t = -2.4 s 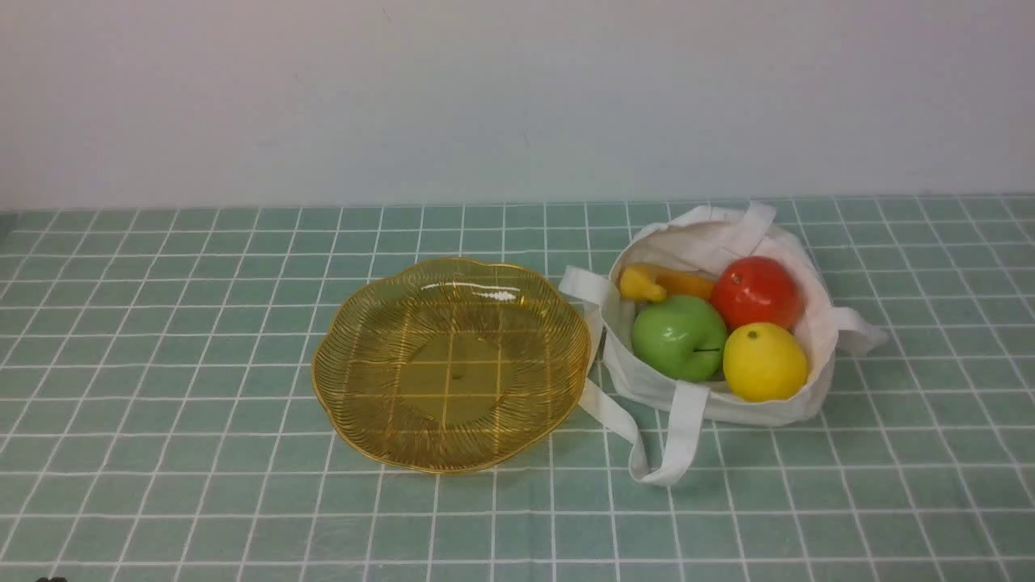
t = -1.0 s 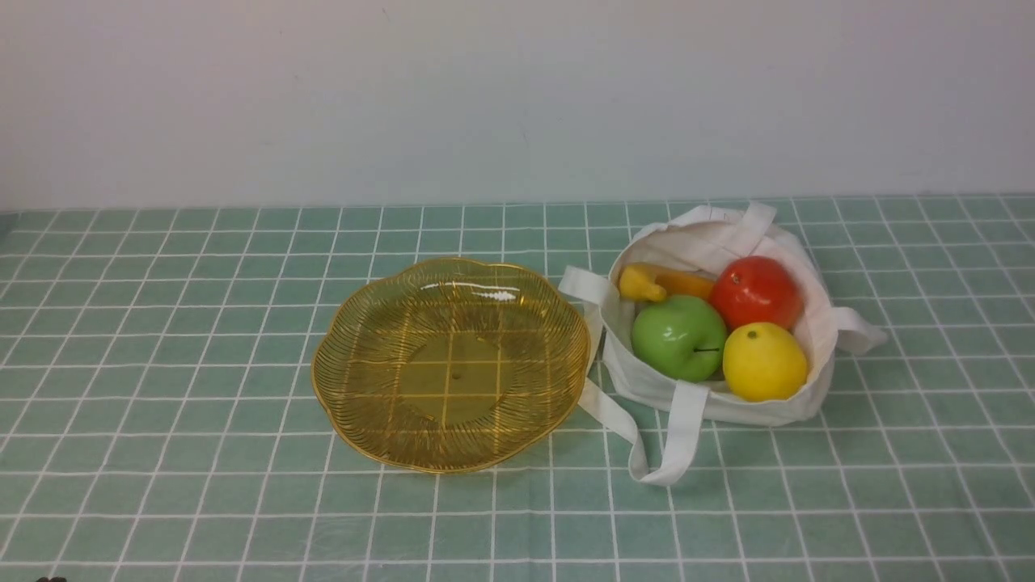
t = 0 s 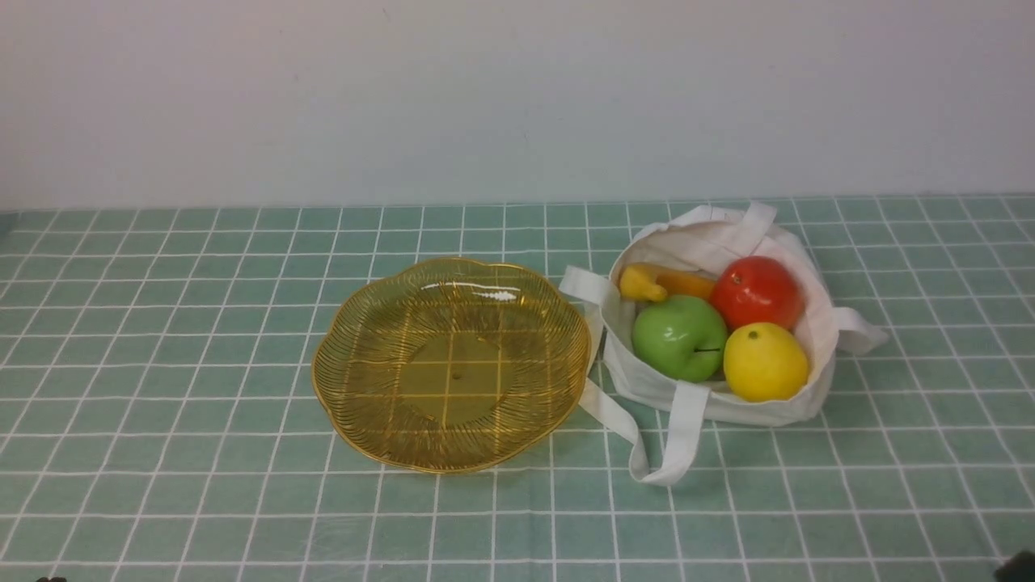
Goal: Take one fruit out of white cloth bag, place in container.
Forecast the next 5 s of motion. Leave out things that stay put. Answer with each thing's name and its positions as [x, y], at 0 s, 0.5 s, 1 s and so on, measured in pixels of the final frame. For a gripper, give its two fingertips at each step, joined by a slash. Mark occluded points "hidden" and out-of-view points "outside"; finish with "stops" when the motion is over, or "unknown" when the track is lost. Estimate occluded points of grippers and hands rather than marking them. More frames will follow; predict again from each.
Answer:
yellow banana: [686, 288] [686, 288] [686, 288] [686, 288] [686, 288] [686, 288] [722, 228] [663, 179] [477, 245] [421, 353] [450, 373]
robot's right gripper: outside outside [910, 429]/[917, 431] [699, 330]/[751, 325] [643, 290]/[698, 291] [650, 299]/[672, 299] [688, 255]/[701, 255] [694, 192]/[708, 191] [439, 284]/[450, 280] [399, 375]/[454, 355] [484, 197]/[513, 192]

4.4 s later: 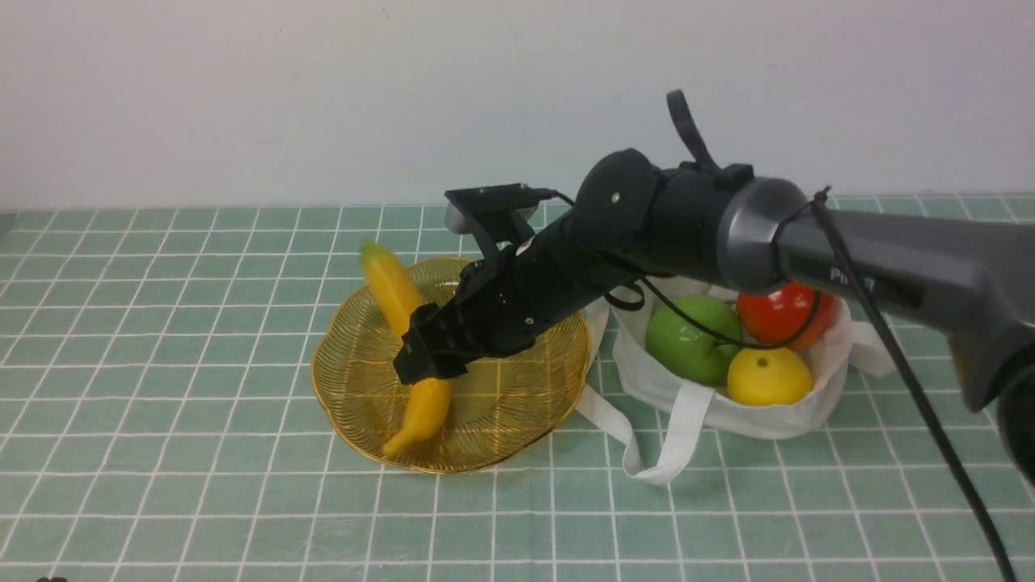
yellow banana: [414, 348] [450, 373] stops
robot's right gripper: [406, 368]/[447, 352] [443, 273]/[486, 264] [764, 30]/[764, 30] outside outside outside outside outside outside stops

